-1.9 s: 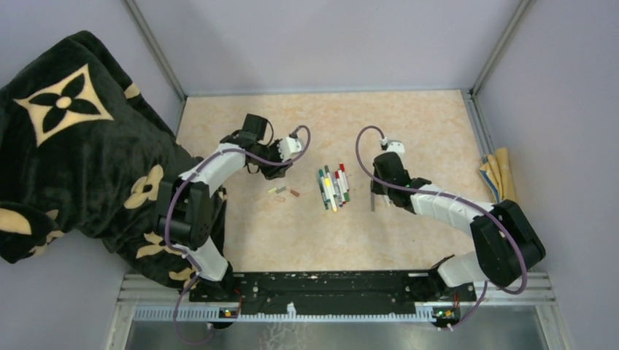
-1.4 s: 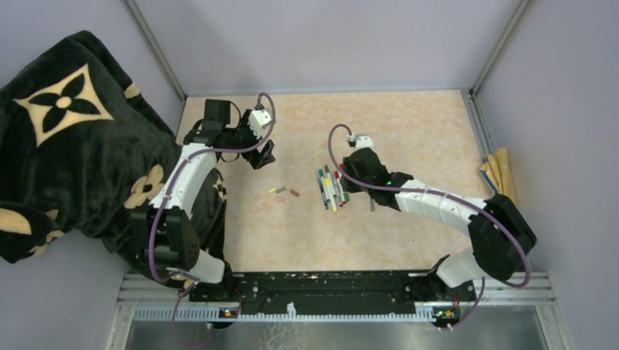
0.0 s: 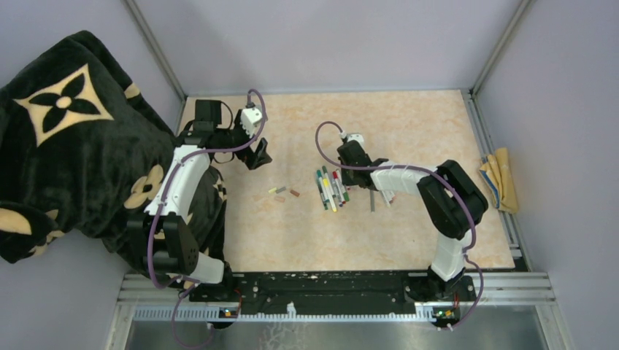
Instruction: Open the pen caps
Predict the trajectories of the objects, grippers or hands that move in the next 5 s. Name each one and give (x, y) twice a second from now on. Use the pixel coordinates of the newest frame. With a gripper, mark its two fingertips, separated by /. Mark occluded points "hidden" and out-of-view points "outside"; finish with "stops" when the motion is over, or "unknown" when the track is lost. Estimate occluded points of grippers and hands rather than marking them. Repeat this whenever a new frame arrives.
white marker with red tip: (345, 179) (334, 166) (325, 187) (324, 186) (323, 185) (324, 186) (326, 187) (328, 189) (355, 187) hidden hidden
red marker cap: hidden (329, 156) hidden hidden hidden hidden hidden (314, 183) hidden hidden (291, 196)
robot's left gripper: (256, 138)/(270, 159) (271, 158)/(276, 181) (298, 176)/(293, 205) (298, 185)/(296, 194) (298, 187)/(297, 191) (297, 185)/(295, 189) (307, 179)/(306, 182) (311, 173)/(310, 177) (263, 174)/(262, 178) (277, 185)/(277, 188) (281, 192)/(282, 197)
robot's right gripper: (347, 178)/(347, 178) (337, 168)/(337, 168) (314, 193)/(314, 193) (307, 197)/(307, 197) (301, 197)/(303, 197) (304, 196)/(304, 196) (316, 193)/(316, 193) (320, 189)/(321, 189) (345, 203)/(345, 203) (358, 190)/(358, 190) (361, 189)/(362, 189)

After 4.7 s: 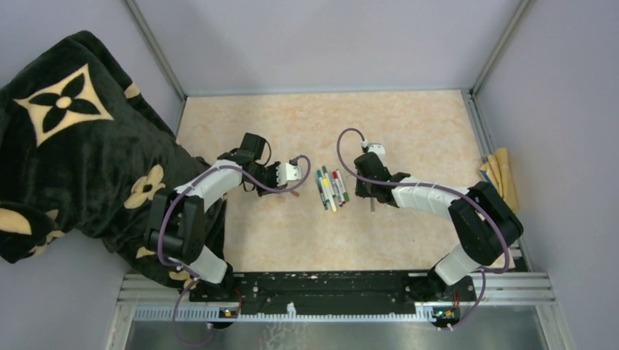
white marker with green tip: (343, 187) (343, 187) (343, 187) (343, 187) (343, 187) (343, 187) (339, 176) (321, 165) (302, 150) (302, 150) (301, 156)
green marker cap: (346, 196) (346, 196) (346, 196) (346, 196) (346, 196) (346, 196) (344, 189) (324, 182) (301, 168) stops
translucent orange pen cap: (280, 199) (274, 213) (264, 237) (251, 259) (245, 269) stops
robot's left gripper: (279, 187)/(279, 192) (282, 192)/(282, 198) (282, 171)/(284, 183) (270, 211)/(268, 226) (271, 207)/(269, 222) (275, 199)/(273, 215) (280, 188)/(279, 206) (299, 170)/(302, 192) (306, 169)/(306, 186) (306, 177)/(306, 178) (298, 172)/(298, 172)
robot's right gripper: (358, 188)/(359, 188) (362, 190)/(363, 190) (362, 189)/(369, 189) (354, 183)/(359, 183) (342, 185)/(345, 185) (343, 187)/(345, 187) (345, 180)/(345, 180) (325, 175)/(325, 175) (303, 155)/(303, 155) (301, 157)/(301, 157) (308, 151)/(316, 151)

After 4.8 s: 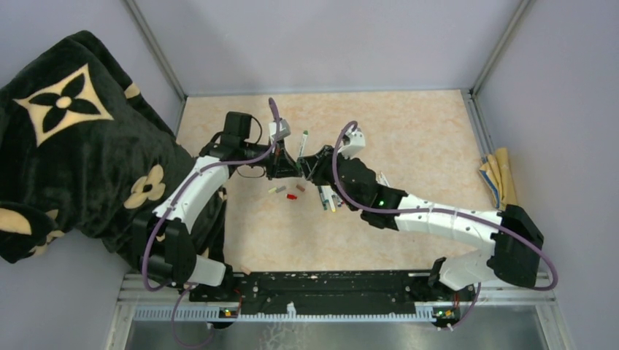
white marker with green tip: (302, 151) (299, 166) (303, 174) (306, 178) hidden hidden (318, 189) (325, 201) hidden hidden hidden
robot's left gripper: (302, 172)/(302, 173) (288, 175)/(288, 176) (285, 182)/(285, 183) (284, 181)/(284, 183) (285, 180)/(284, 187) (289, 183)/(286, 194) (288, 187)/(287, 189) (291, 179)/(290, 182) (275, 179)/(275, 181) (276, 206)/(276, 208) (277, 199)/(277, 209)
robot's right gripper: (300, 158)/(306, 158) (311, 140)/(324, 141) (296, 175)/(305, 176) (297, 184)/(302, 186) (298, 191)/(299, 191) (298, 192)/(299, 192) (301, 196)/(302, 196) (317, 199)/(318, 199) (339, 201)/(339, 201) (364, 190)/(365, 190) (368, 192)/(369, 192)

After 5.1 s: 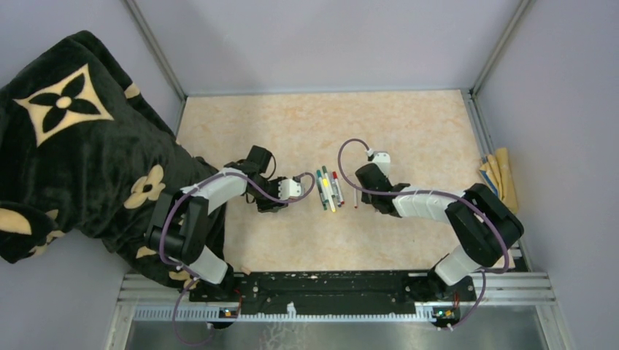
white marker with red end: (339, 188) (339, 188) (338, 188) (337, 188) (337, 188) (338, 188) (339, 188) (340, 187) (319, 196) (307, 201) (305, 203)
red marker cap: (335, 175) (335, 175) (334, 175) (334, 175) (334, 175) hidden hidden (337, 173) (309, 184) hidden hidden
robot's left gripper: (277, 198)/(277, 211) (279, 176)/(279, 201) (257, 142)/(267, 167) (247, 131)/(261, 155) (247, 133)/(262, 157) (248, 133)/(262, 157) (248, 134)/(262, 158) (254, 137)/(266, 161) (278, 161)/(278, 189) (293, 183)/(286, 209) (289, 197)/(288, 201)
robot's right gripper: (368, 192)/(370, 192) (367, 193)/(372, 193) (347, 175)/(351, 175) (340, 185)/(343, 185) (341, 187)/(344, 186) (336, 185)/(339, 184) (336, 188)/(339, 188) (342, 190)/(342, 190) (319, 188)/(319, 188) (302, 203)/(302, 203) (299, 205)/(299, 205)

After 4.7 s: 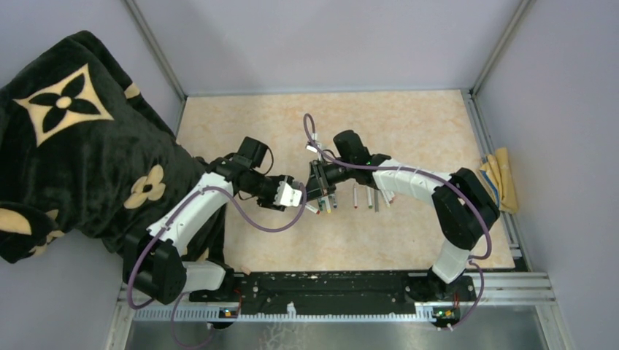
white marker with red tip: (355, 195) (355, 195) (355, 195) (355, 195) (355, 195) (355, 195) (355, 195) (360, 196) (367, 196) stops
white marker with red end: (306, 202) (305, 203) (305, 202) (309, 205) (327, 205) (347, 194) (351, 193) (355, 193) (362, 195) stops
robot's left gripper: (291, 192)/(286, 207) (288, 199)/(287, 203) (288, 199)/(287, 203) (287, 199)/(286, 203) (268, 177)/(267, 180) (273, 192)/(273, 196) (273, 192)/(273, 205) (273, 178)/(272, 203) (273, 166)/(273, 192) (270, 158)/(273, 184) (244, 127)/(258, 152)
robot's right gripper: (300, 202)/(300, 202) (297, 206)/(298, 206) (294, 207)/(296, 207) (297, 209)/(297, 208) (319, 223)/(319, 223) (341, 190)/(341, 190) (349, 187)/(349, 187) (351, 187)/(351, 187) (359, 189)/(364, 189) (359, 188)/(365, 188) (330, 178)/(334, 177)

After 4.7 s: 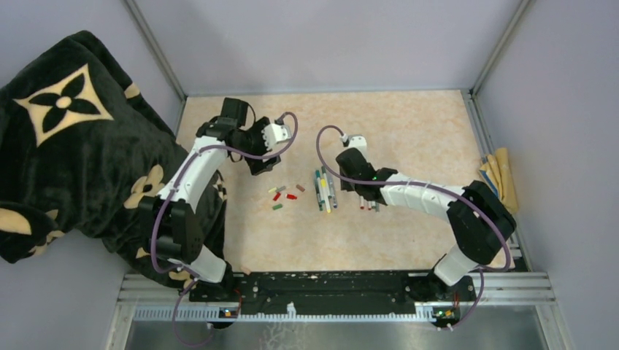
grey pen with blue end: (333, 190) (335, 192) (336, 193) (338, 194) (338, 194) (338, 194) (329, 194) (316, 199) (309, 203) (309, 200) (313, 199)
robot's left gripper: (264, 144)/(271, 170) (243, 126)/(258, 150) (247, 129)/(261, 153) (251, 135)/(263, 159) (251, 136)/(264, 159) (251, 136)/(264, 160) (271, 156)/(276, 181) (294, 172)/(288, 202) (295, 197)/(293, 203) (293, 198)/(292, 200) (301, 188)/(299, 191)
robot's right gripper: (345, 180)/(351, 179) (329, 188)/(333, 187) (329, 189)/(332, 188) (333, 190)/(335, 189) (335, 189)/(336, 189) (335, 195)/(338, 194) (343, 191)/(343, 191) (314, 202)/(314, 202) (304, 206)/(304, 206) (298, 210)/(298, 210) (309, 203)/(309, 203)

